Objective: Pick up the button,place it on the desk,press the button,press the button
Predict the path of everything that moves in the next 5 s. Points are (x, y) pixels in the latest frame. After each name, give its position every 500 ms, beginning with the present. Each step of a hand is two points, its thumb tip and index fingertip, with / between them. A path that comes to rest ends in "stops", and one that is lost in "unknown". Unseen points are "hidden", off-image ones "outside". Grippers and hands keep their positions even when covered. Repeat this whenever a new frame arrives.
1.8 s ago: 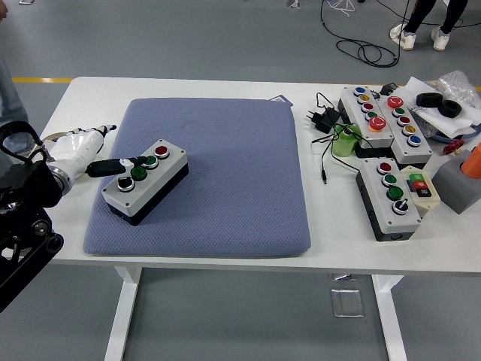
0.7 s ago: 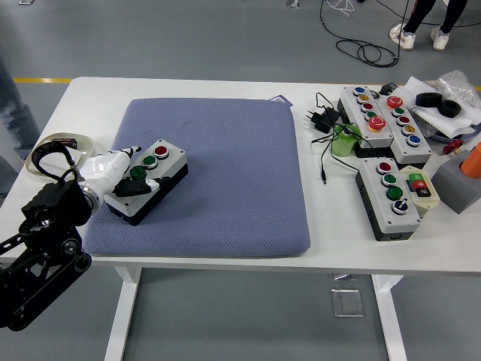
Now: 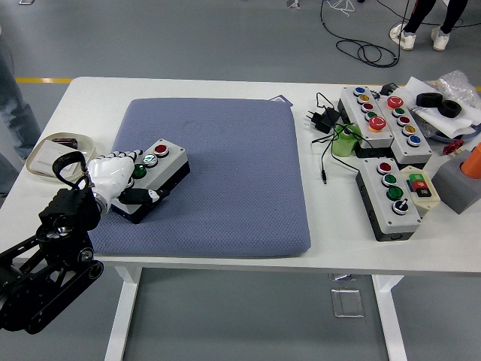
grey push-button box: (147, 180) (147, 179) (150, 178) (179, 165) (210, 178) (206, 193) (204, 192) (200, 194) stops
white and black robot hand: (168, 193)/(141, 152) (160, 199)/(140, 151) (157, 195)/(142, 152) (178, 183)/(174, 138) (203, 199)/(219, 152) (201, 211)/(215, 167) (200, 210)/(214, 166) (196, 211)/(213, 168) (206, 199)/(222, 148) (213, 181)/(226, 127) (206, 167)/(223, 132)

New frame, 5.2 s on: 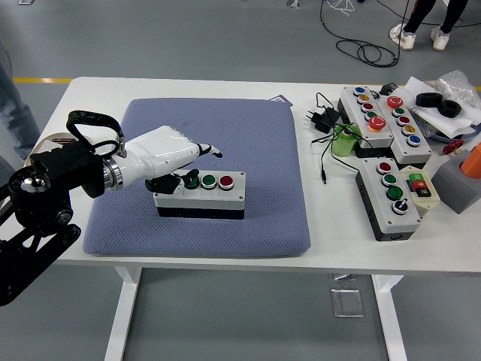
white and black robot hand: (198, 172)/(221, 156) (193, 184)/(216, 173) (189, 189)/(210, 178) (189, 193)/(212, 180) (204, 178)/(226, 168) (206, 186)/(228, 179) (208, 195)/(230, 184) (206, 184)/(224, 155) (185, 123)/(184, 92) (135, 84)/(139, 76) (82, 65)/(105, 73)

